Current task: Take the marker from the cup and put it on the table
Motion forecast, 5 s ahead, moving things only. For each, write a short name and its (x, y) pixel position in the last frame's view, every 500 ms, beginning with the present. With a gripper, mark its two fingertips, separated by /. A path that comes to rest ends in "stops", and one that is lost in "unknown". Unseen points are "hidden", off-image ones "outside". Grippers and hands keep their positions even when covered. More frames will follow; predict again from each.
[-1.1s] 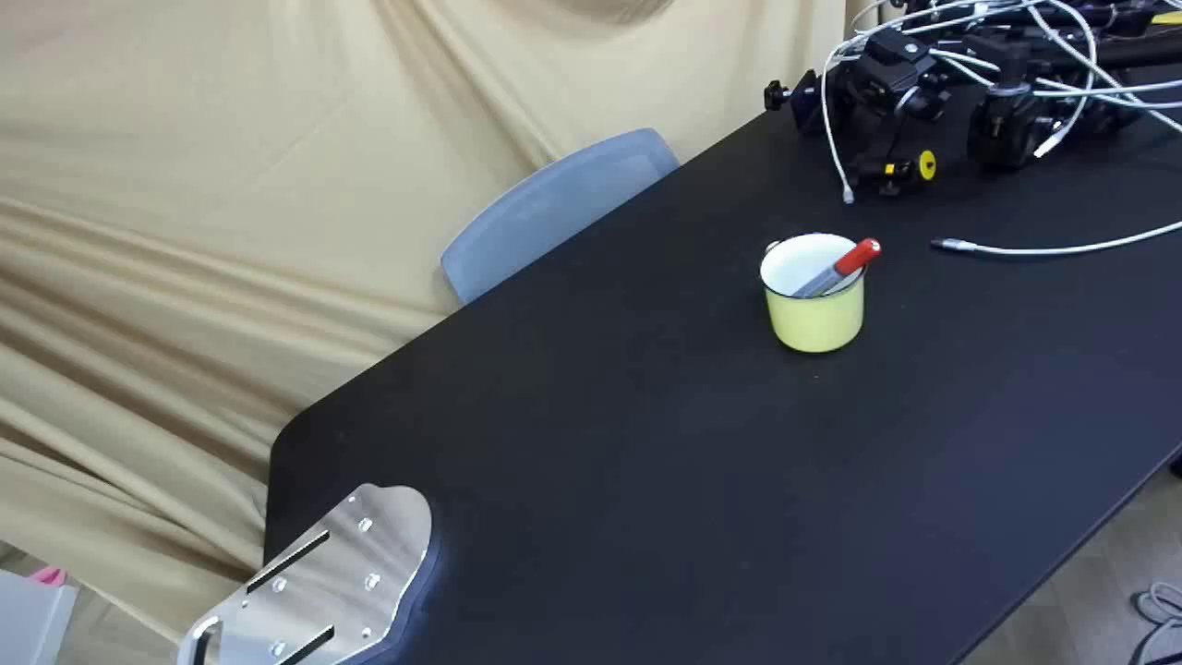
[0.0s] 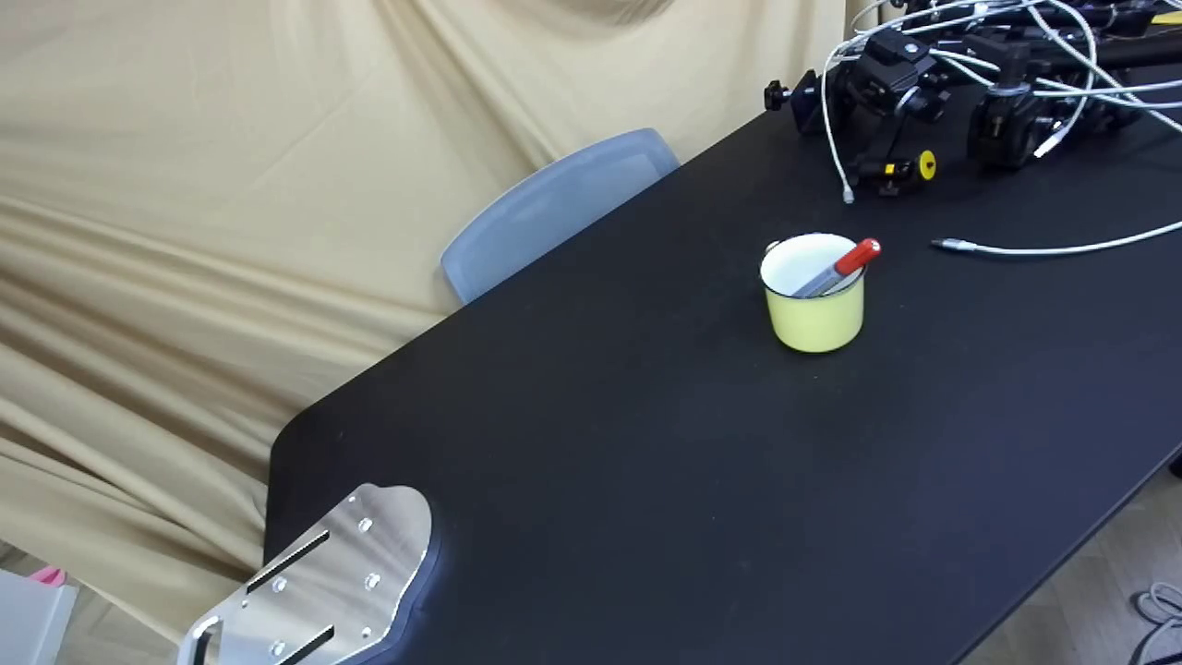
black robot gripper: outside outside outside (797, 19)/(872, 4) (811, 87)/(882, 60) (825, 154)/(891, 116) (834, 209)/(897, 161) (833, 229)/(893, 177) (832, 249)/(890, 193) (832, 258)/(888, 202) (842, 261)/(880, 219)

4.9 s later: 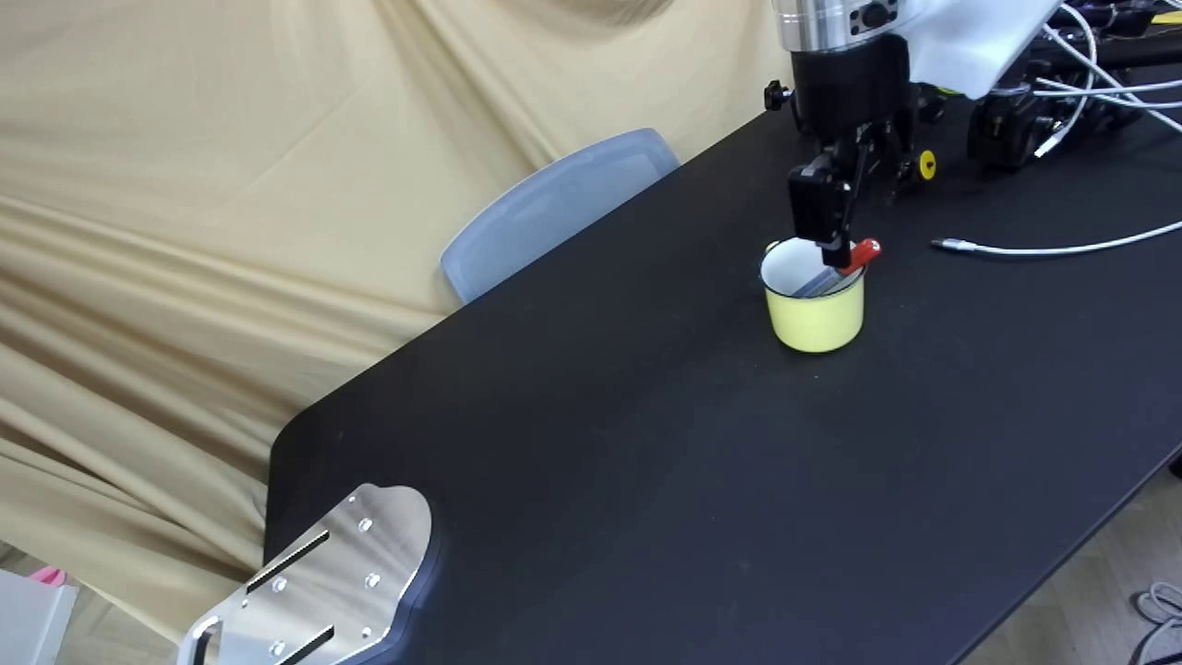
gray marker with red cap: (833, 273) (833, 273) (822, 268) (813, 257) (807, 194) (774, 185) hidden hidden hidden hidden hidden
black robot gripper: (837, 260)/(885, 211) (857, 262)/(869, 243) (854, 256)/(862, 241) (851, 243)/(858, 228) (850, 177)/(857, 163) (815, 174)/(822, 159) (764, 237)/(772, 222) (719, 301)/(729, 286) (718, 344)/(728, 330) (715, 387)/(729, 368) (697, 421)/(735, 381)

